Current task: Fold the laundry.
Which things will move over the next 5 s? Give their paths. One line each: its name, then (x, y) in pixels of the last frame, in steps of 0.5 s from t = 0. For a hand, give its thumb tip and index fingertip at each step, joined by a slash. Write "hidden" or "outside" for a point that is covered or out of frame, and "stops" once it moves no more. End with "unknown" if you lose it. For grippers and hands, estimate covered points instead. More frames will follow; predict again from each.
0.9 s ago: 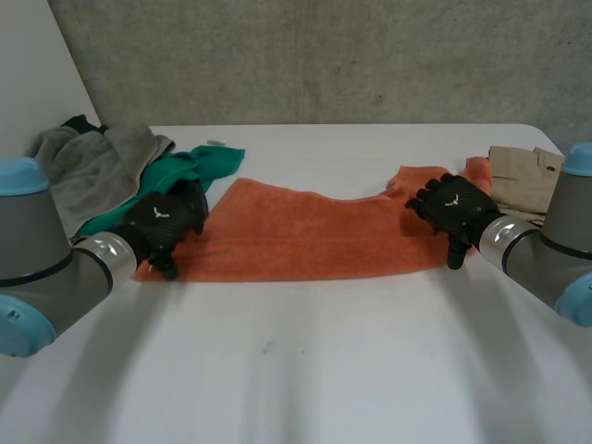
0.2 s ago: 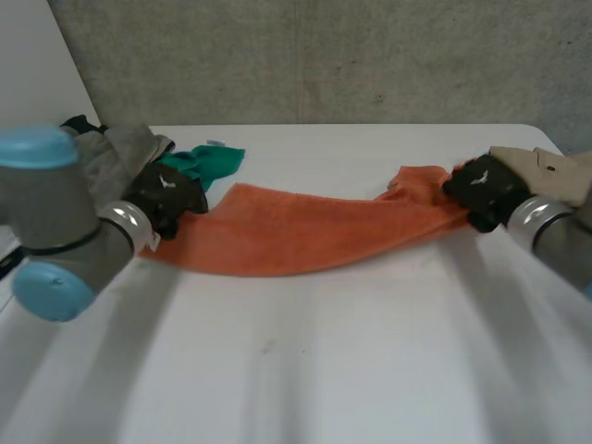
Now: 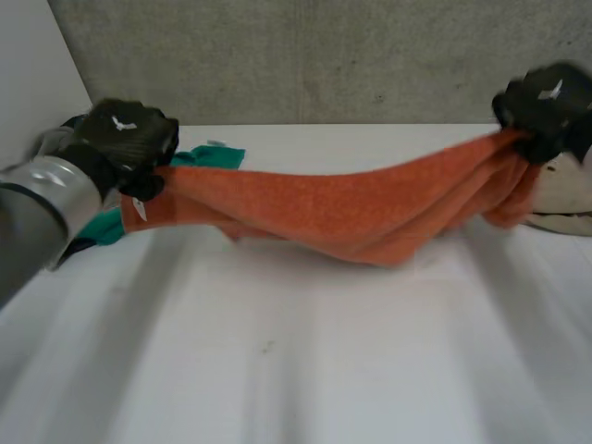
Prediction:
orange towel: (347, 205) (316, 258) (288, 224) (293, 263) (351, 117) (345, 124) (309, 211) (306, 211) (302, 215) (304, 222) (326, 228)
left robot hand: (157, 185)/(167, 163) (184, 220)/(196, 203) (211, 122)/(212, 101) (182, 186)/(181, 167) outside outside (151, 212)/(148, 198) (140, 211)/(137, 197) (128, 221)/(125, 205) (127, 234)/(125, 217) (132, 216)/(133, 201)
right robot hand: (520, 148)/(502, 126) (422, 192)/(392, 134) (423, 299)/(394, 223) (456, 265)/(439, 231) outside outside (451, 249)/(439, 229) (466, 250)/(457, 241) (480, 269)/(467, 238) (482, 270)/(467, 241) (500, 236)/(478, 213)

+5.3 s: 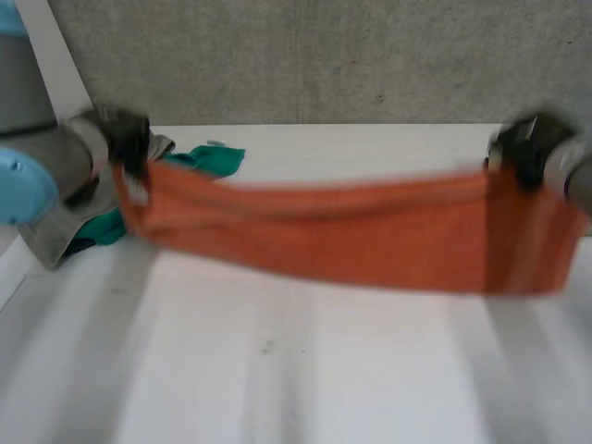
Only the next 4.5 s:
orange towel: (356, 231) (311, 61) (317, 223) (322, 225) (326, 224) (330, 228) (340, 266) (328, 203) (301, 63) (310, 226)
left robot hand: (142, 178)/(145, 165) (127, 75)/(121, 52) (151, 268)/(158, 224) (149, 284)/(164, 250) (160, 283)/(180, 244) (154, 265)/(171, 238) (130, 279)/(144, 255) (101, 189)/(109, 167) (72, 23)/(70, 9) (87, 278)/(95, 260)
right robot hand: (525, 183)/(495, 166) (551, 77)/(542, 53) (486, 254)/(473, 238) (481, 260)/(469, 240) (480, 265)/(465, 244) (490, 276)/(472, 255) (527, 295)/(496, 269) (544, 214)/(516, 188) (542, 71)/(529, 48) (539, 289)/(517, 271)

